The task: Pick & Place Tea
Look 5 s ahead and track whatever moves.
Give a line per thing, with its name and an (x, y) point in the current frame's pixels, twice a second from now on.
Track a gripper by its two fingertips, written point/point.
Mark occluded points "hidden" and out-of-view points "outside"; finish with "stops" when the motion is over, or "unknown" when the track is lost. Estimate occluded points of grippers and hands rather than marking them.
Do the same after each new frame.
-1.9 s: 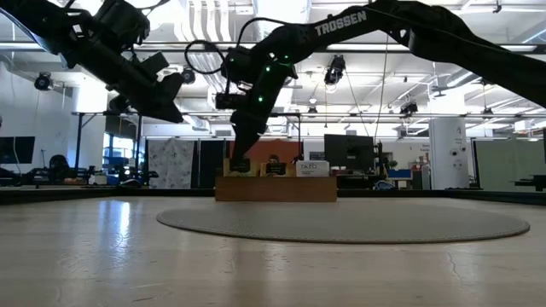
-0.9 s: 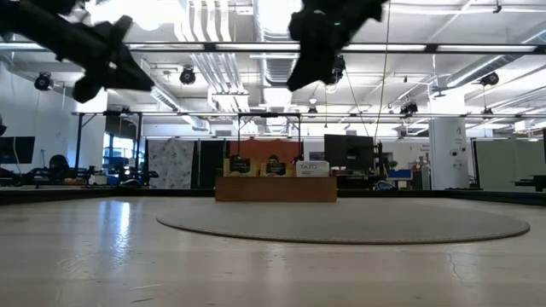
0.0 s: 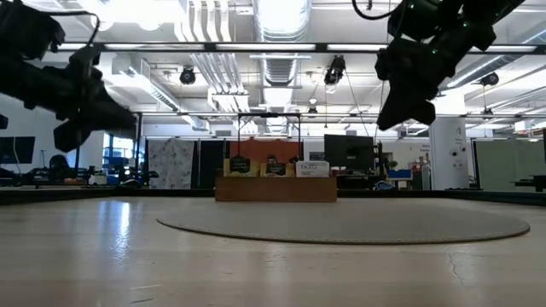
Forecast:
robot's left gripper: (129, 132)/(131, 128) (133, 123)/(134, 118) (121, 106)/(119, 100) (129, 83)/(127, 76) (129, 91)/(127, 84) (126, 124)/(124, 118) stops
robot's right gripper: (376, 124)/(378, 127) (396, 142)/(397, 146) (440, 162)/(440, 165) (444, 158)/(443, 163) (435, 106)/(433, 111) (443, 57)/(436, 66) (530, 4)/(515, 15) outside outside (445, 45)/(439, 50) (480, 29)/(469, 34)

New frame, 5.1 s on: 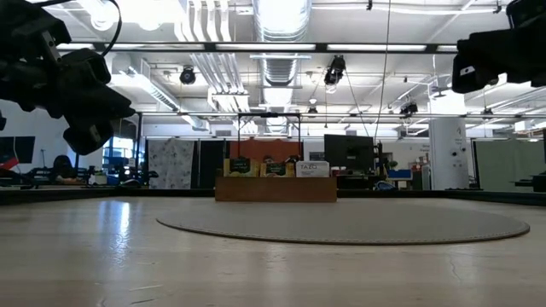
robot's left gripper: (125, 125)/(124, 119) (125, 125)/(124, 119) (128, 94)/(126, 87) (124, 68)/(120, 62) (130, 81)/(126, 77) stops

